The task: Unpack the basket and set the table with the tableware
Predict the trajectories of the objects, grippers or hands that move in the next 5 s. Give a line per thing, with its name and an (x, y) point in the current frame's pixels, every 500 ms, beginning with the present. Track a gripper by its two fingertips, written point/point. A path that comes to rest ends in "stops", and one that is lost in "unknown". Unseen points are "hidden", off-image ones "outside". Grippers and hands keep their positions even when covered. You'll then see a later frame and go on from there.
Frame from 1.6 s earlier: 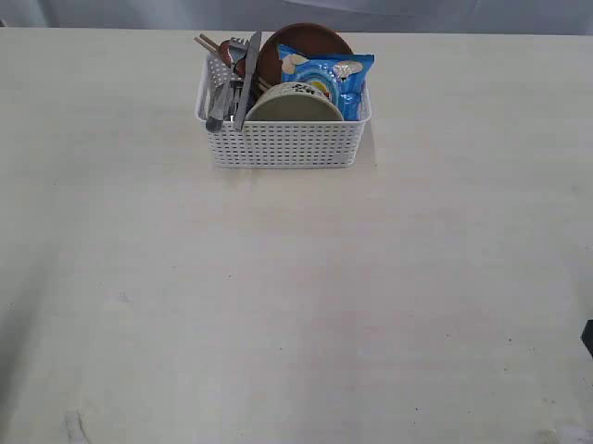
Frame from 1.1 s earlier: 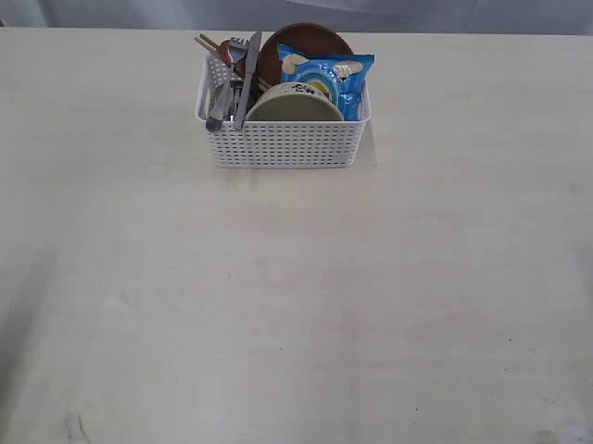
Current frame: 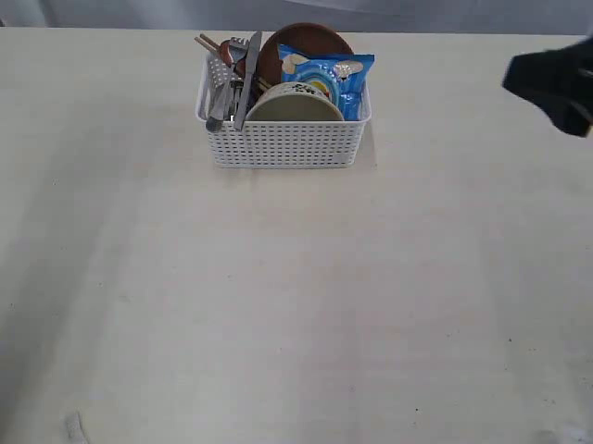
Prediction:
steel table knife: (247, 80) (247, 80) (247, 80) (247, 80) (247, 80) (250, 81) (274, 35) (280, 41) (300, 189) (295, 258) (261, 267)
steel fork: (226, 84) (226, 84) (226, 84) (226, 84) (226, 86) (223, 102) (224, 99) stops
white ceramic bowl: (295, 116) (295, 116) (295, 116) (295, 116) (297, 116) (314, 112) stops
robot's left gripper: outside outside/(7, 94) outside/(7, 94) outside/(7, 94) outside/(7, 94) outside/(7, 94) outside/(7, 94) outside/(6, 95) stops
robot's right gripper: (505, 72)/(548, 83) (245, 51)/(286, 57) (220, 69)/(255, 72) (231, 91)/(263, 90) (236, 94)/(266, 92) (245, 94)/(255, 94) (269, 29)/(280, 28) (269, 48)/(283, 47) (275, 263)/(288, 263) (297, 268)/(308, 271) (255, 266)/(266, 269)

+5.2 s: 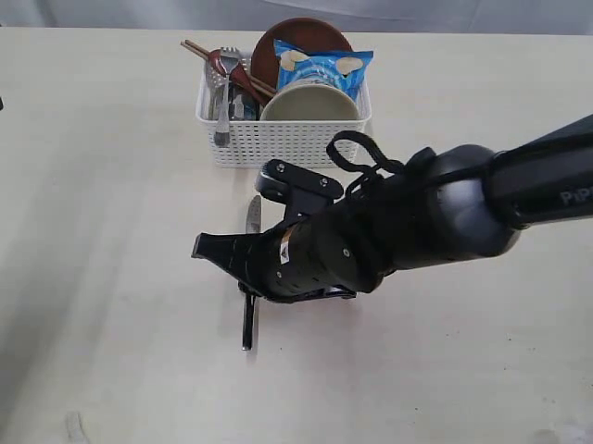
steel fork: (225, 96) (225, 96) (225, 96) (225, 96) (225, 96) (230, 95) (245, 68) (265, 174) (276, 248) (277, 260) (273, 270)
robot's left gripper: outside/(7, 100) outside/(8, 101) outside/(8, 101) outside/(8, 101) outside/(8, 101) outside/(8, 101) outside/(8, 101) outside/(11, 109) outside/(13, 115) stops
robot's right gripper: (247, 278)/(258, 281) (238, 276)/(262, 283) (233, 204)/(275, 210) (206, 86)/(244, 89) (203, 106)/(238, 106) (213, 120)/(243, 118) (238, 93)/(249, 92) (285, 228)/(296, 230) (268, 274)/(278, 276) (269, 287)/(280, 288) (258, 290)/(295, 291)

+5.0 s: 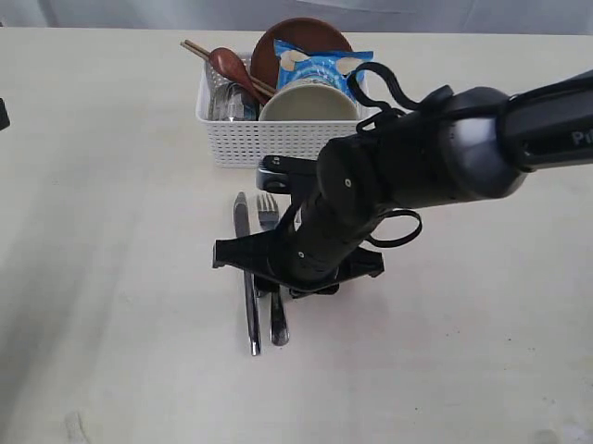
steel table knife: (247, 274) (247, 274) (247, 274) (247, 274) (247, 274) (247, 274) (247, 274) (243, 274) (232, 276) stops
steel fork: (273, 270) (273, 270) (273, 270) (273, 270) (273, 270) (273, 270) (267, 271) (259, 275) (246, 284) (240, 288) (240, 288)
robot's right gripper: (258, 290)/(295, 291) (237, 253)/(276, 251) (238, 287)/(289, 280) (234, 302)/(283, 290) (236, 307)/(284, 289) (235, 294)/(283, 276) (241, 299)/(276, 287) (225, 313)/(263, 308) (210, 317)/(249, 317) (231, 275)/(282, 273) (340, 98)/(389, 78)

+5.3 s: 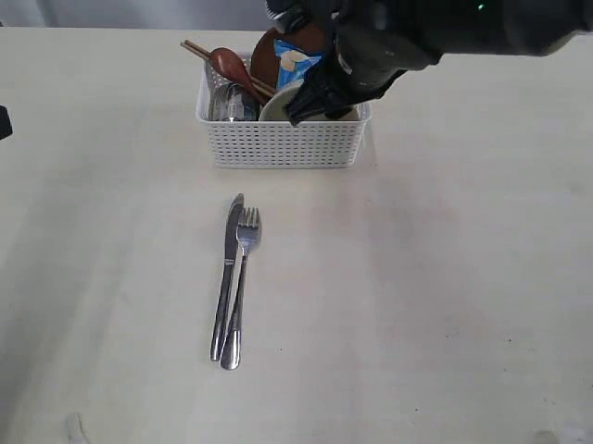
white ceramic bowl: (309, 112) (309, 112) (299, 100) (316, 65) (345, 79) (332, 244) (322, 286) (325, 294) (348, 273) (362, 273) (364, 267)
robot's left gripper: outside/(17, 126) outside/(17, 126) outside/(17, 126) outside/(17, 126) outside/(17, 126) outside/(21, 142) outside/(24, 151) stops
robot's right gripper: (331, 101)/(371, 72) (308, 116)/(339, 84) (325, 94)/(328, 91) (353, 24)/(357, 21) (412, 62)/(417, 59) (401, 242)/(406, 241) (371, 285)/(375, 285) (370, 294)/(374, 293) (404, 276)/(409, 276) (409, 276)/(414, 276) (390, 273)/(428, 269)

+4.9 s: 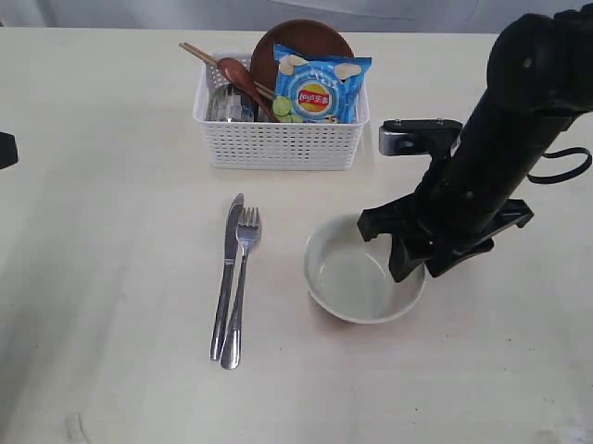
robot's right gripper: (392, 277)/(430, 274) (372, 202)/(410, 198) (276, 80)/(313, 79) (229, 82)/(261, 79) (248, 114)/(275, 104) (250, 110)/(266, 103) (256, 83)/(256, 83) (237, 108)/(260, 96) (248, 109)/(249, 108) (242, 85)/(242, 85) (208, 73)/(242, 62)

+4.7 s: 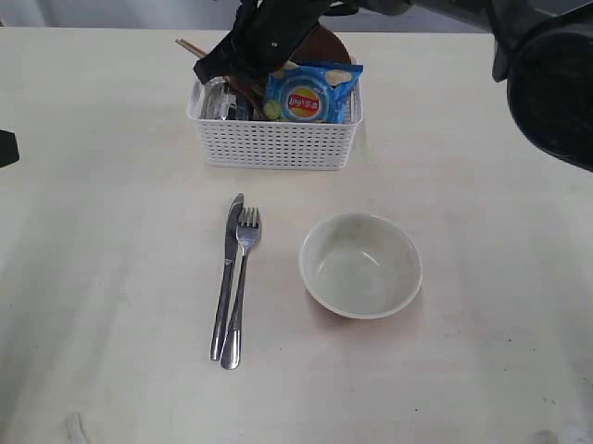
brown wooden spoon: (252, 99) (252, 99) (251, 100) (249, 99) (248, 94) (269, 67) (347, 67) (431, 177) (418, 242) (409, 273) (405, 271)
robot's right gripper: (235, 81)/(237, 79) (210, 82)/(243, 71) (220, 92)/(253, 82) (219, 91)/(245, 83) (227, 56)/(228, 55) (230, 13)/(231, 13) outside (415, 178)/(417, 176) (380, 237)/(381, 236) (363, 248)/(364, 247) (360, 241)/(361, 240)

